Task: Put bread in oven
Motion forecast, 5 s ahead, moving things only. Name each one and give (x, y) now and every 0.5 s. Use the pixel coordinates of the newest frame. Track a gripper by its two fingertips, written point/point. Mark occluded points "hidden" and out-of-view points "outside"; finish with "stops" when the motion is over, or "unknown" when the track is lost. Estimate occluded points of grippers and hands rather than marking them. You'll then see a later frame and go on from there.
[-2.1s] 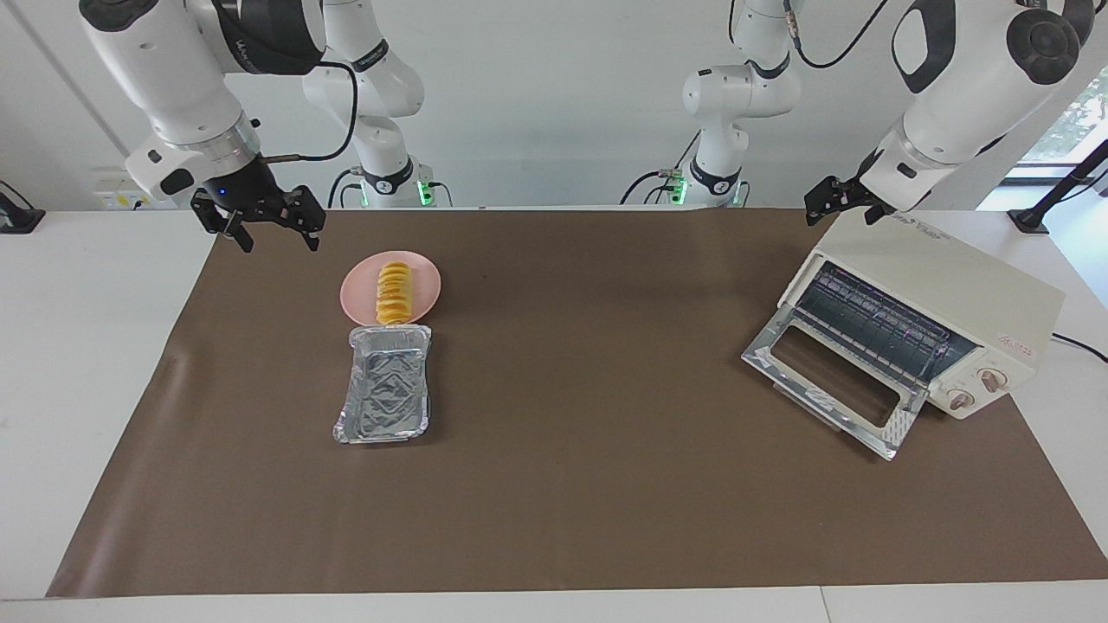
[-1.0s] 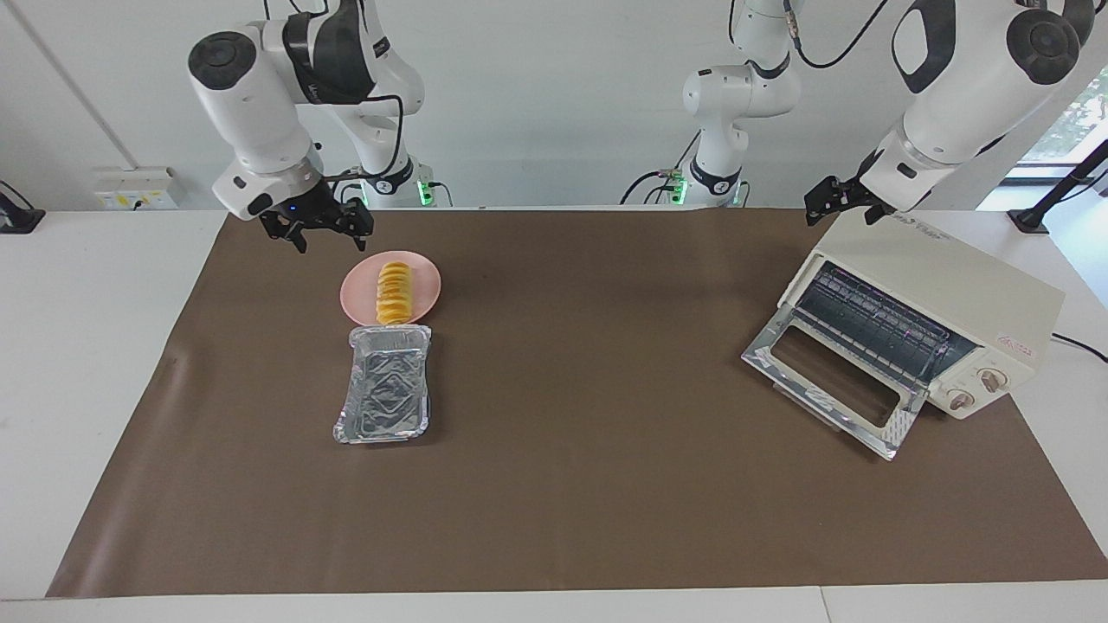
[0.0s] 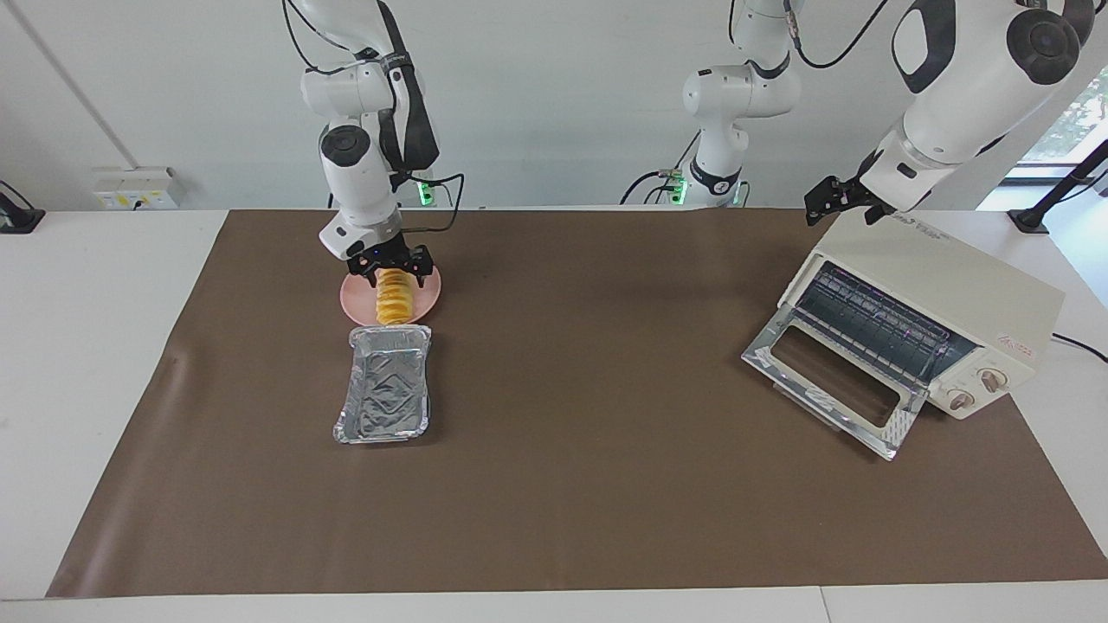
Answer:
yellow ridged bread: (395, 292) (395, 293) (389, 293) (349, 287) (347, 349) (386, 382) (398, 388) stops
robot's right gripper: (376, 284)/(419, 284) (380, 287)/(418, 287) (393, 283)/(402, 282) (347, 261)/(353, 260) (340, 341)/(346, 340) (389, 363)/(394, 362) (395, 374)/(400, 374) (380, 380)/(412, 375) (311, 379)/(363, 374) (316, 381)/(367, 375) (332, 382)/(357, 380)

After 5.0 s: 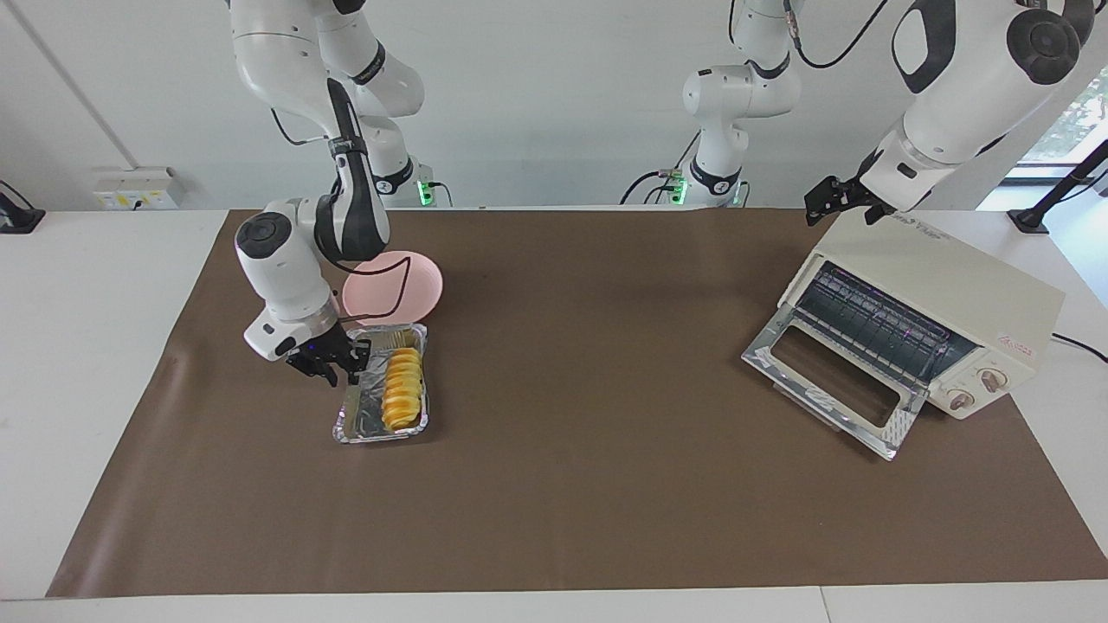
yellow ridged bread: (402, 388) (400, 389) (426, 397) (500, 401) (584, 418) (606, 422) stops
aluminium foil tray: (383, 382) (383, 384) (409, 390) (484, 393) (572, 411) (594, 415) stops
robot's right gripper: (333, 382)/(356, 380) (342, 385)/(343, 385) (379, 382)/(380, 382) (457, 387)/(458, 387) (544, 411)/(545, 411) (549, 405)/(564, 405) (509, 393)/(560, 397) (407, 334)/(465, 337) (292, 282)/(352, 285) (249, 269)/(308, 274) (242, 270)/(301, 275)

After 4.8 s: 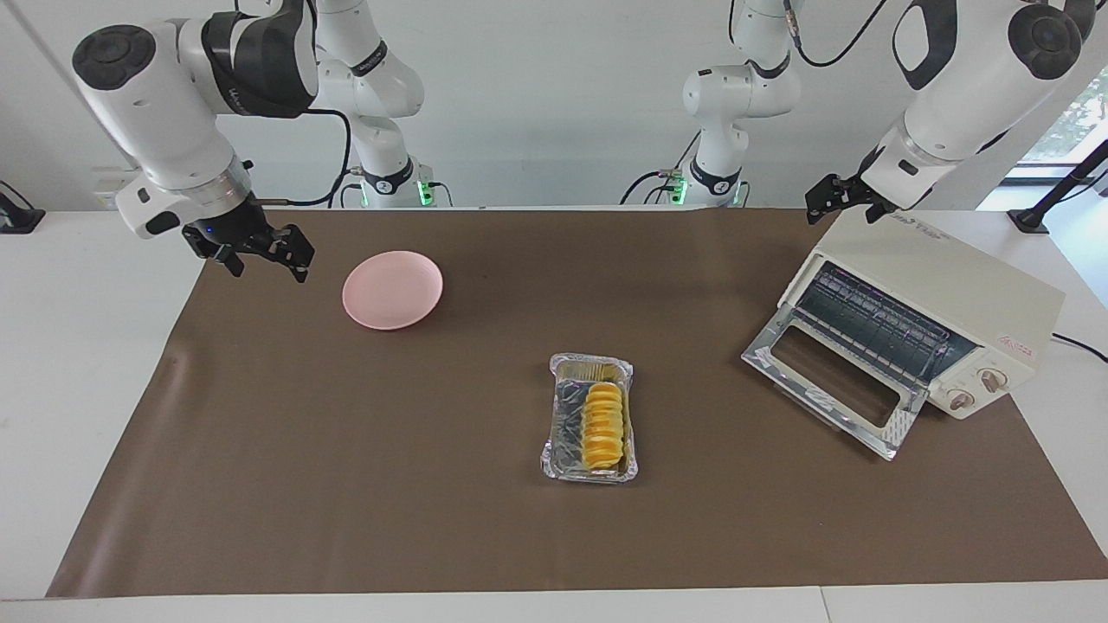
yellow ridged bread: (602, 424) (602, 424) (602, 424) (602, 424) (602, 424) (602, 424) (602, 424) (602, 424) (602, 424) (613, 425) (664, 412)
aluminium foil tray: (590, 417) (590, 417) (590, 417) (590, 417) (590, 417) (590, 417) (590, 417) (590, 417) (590, 418) (604, 420) (657, 412)
robot's left gripper: (816, 217)/(871, 216) (827, 245)/(883, 243) (787, 266)/(846, 269) (661, 301)/(720, 304) (558, 352)/(612, 353) (519, 371)/(569, 369) (521, 378)/(570, 374) (518, 388)/(564, 383) (529, 397)/(556, 394) (551, 402)/(552, 402) (592, 396)/(593, 396)

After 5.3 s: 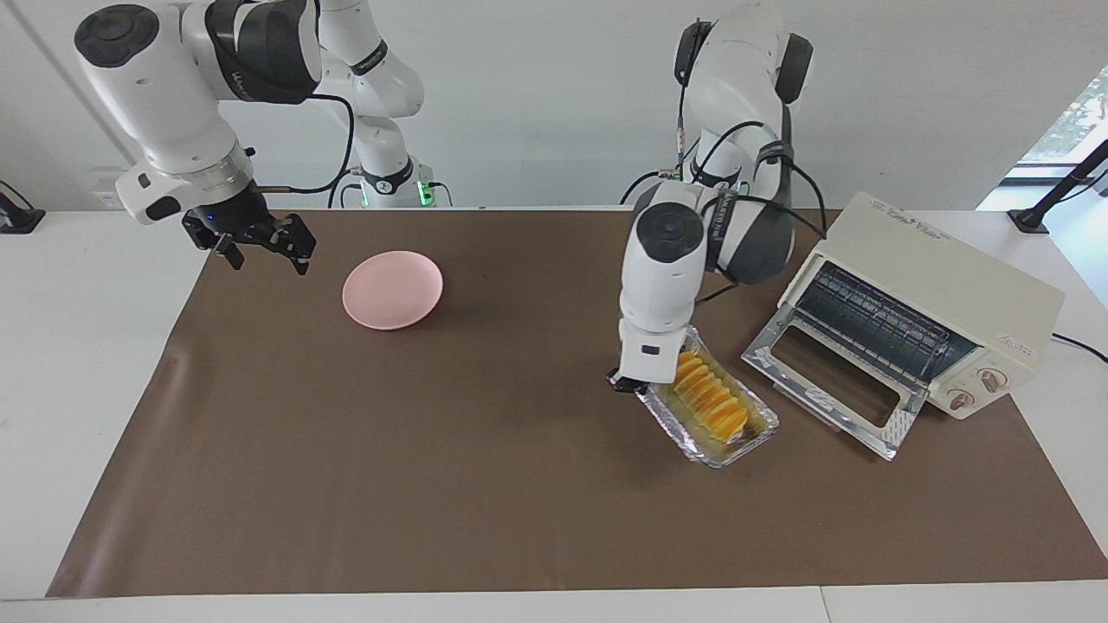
yellow ridged bread: (708, 396) (809, 373) (851, 357) (868, 345) (877, 334) (883, 325) stops
aluminium foil tray: (701, 400) (802, 376) (845, 361) (865, 349) (876, 339) (880, 332) stops
robot's left gripper: (634, 391)/(634, 391) (750, 375)/(750, 374) (792, 371)/(793, 370) (822, 363)/(822, 362) (841, 357)/(841, 356) (848, 346)/(848, 346) (843, 332)/(843, 331) (838, 328)/(839, 327) (835, 344)/(855, 318) (831, 355)/(867, 321) (844, 317)/(898, 298)

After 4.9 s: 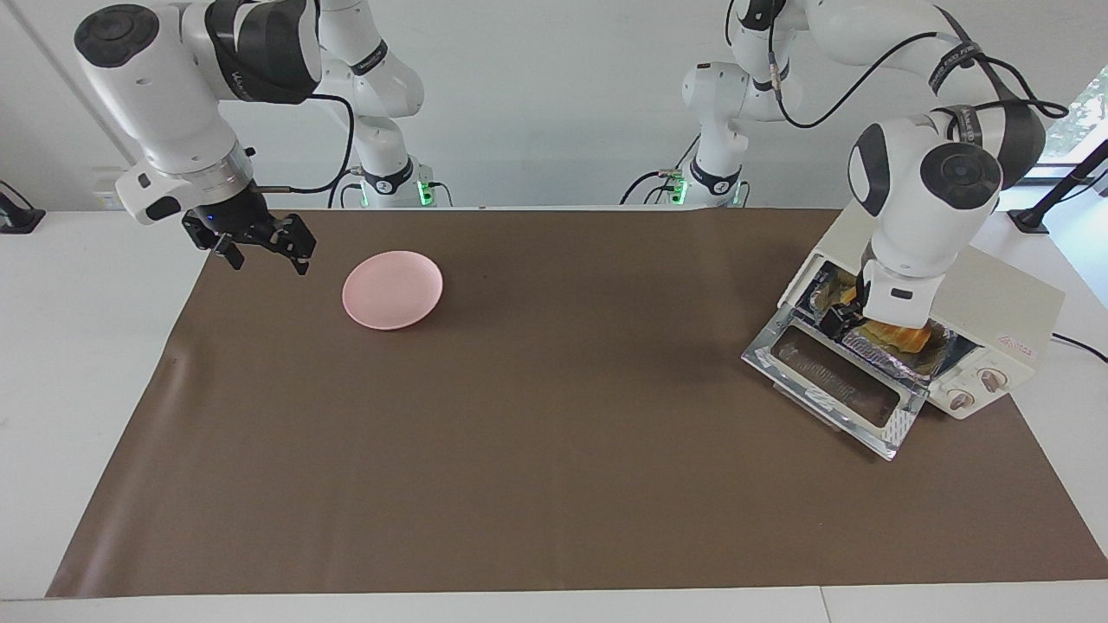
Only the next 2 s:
robot's left gripper: (840, 333)/(891, 310) (839, 246)/(898, 235) (832, 233)/(888, 229) stops

